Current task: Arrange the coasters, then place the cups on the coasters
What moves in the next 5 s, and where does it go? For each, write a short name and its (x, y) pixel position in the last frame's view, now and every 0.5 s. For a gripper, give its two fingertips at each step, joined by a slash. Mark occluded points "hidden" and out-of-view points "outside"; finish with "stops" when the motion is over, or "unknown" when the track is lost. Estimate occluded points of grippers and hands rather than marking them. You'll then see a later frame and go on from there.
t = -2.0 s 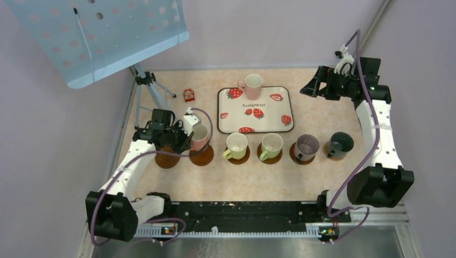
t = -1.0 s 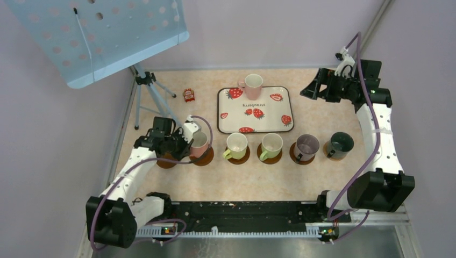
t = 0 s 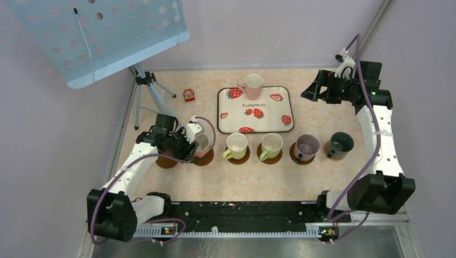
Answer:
robot's left gripper: (188, 150)/(194, 158) (186, 149)/(192, 157) (188, 152)/(190, 154) (188, 154)/(189, 155) (188, 156)/(189, 157) (187, 153)/(191, 159) (191, 109)/(196, 124) (219, 85)/(222, 99) (231, 76)/(234, 90) (240, 81)/(241, 95) (242, 89)/(243, 97)

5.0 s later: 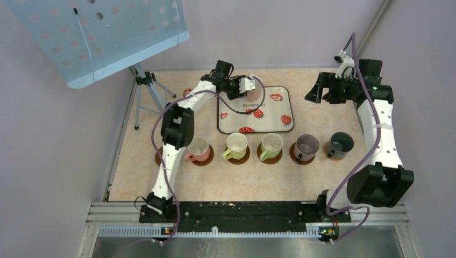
pale pink mug: (252, 88) (252, 88) (252, 88) (245, 94) (237, 100) (237, 101) (233, 103) (197, 94) (167, 114) (153, 129) (155, 143)
robot's left gripper: (242, 89)/(243, 97) (243, 83)/(245, 90) (244, 89)/(245, 90) (234, 96)/(235, 98) (226, 104)/(227, 109) (228, 105)/(229, 108) (225, 107)/(226, 108) (191, 97)/(192, 99) (157, 122)/(158, 124) (149, 138)/(150, 139) (149, 153)/(150, 155)
robot's right gripper: (306, 97)/(323, 98) (306, 97)/(323, 98) (306, 97)/(323, 98) (306, 99)/(322, 99) (306, 100)/(322, 100) (306, 100)/(322, 100) (306, 100)/(322, 100) (305, 100)/(320, 99) (303, 103)/(317, 103) stops

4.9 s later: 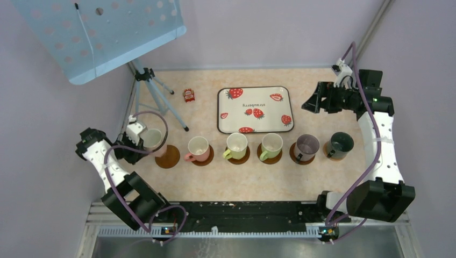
pale pink mug: (154, 142) (160, 147) stops
robot's left gripper: (146, 151)/(148, 152) (154, 156)/(155, 158) (155, 157)/(156, 158) (153, 154)/(159, 162) (147, 148)/(156, 160) (146, 148)/(154, 161) (151, 152)/(158, 163) (156, 153)/(160, 159) (155, 157)/(156, 158) (154, 157)/(156, 159) (151, 156)/(156, 166)

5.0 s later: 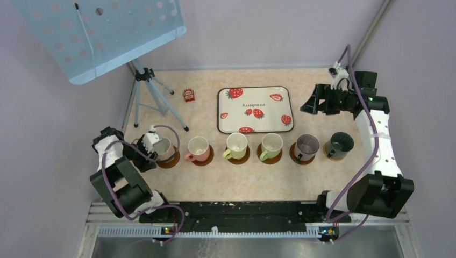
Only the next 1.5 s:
robot's left gripper: (151, 156)/(156, 166) (133, 134)/(143, 149) (162, 106)/(172, 121) (199, 101)/(212, 113)
robot's right gripper: (301, 109)/(316, 108) (301, 108)/(316, 107) (301, 101)/(316, 99) (291, 103)/(306, 98)

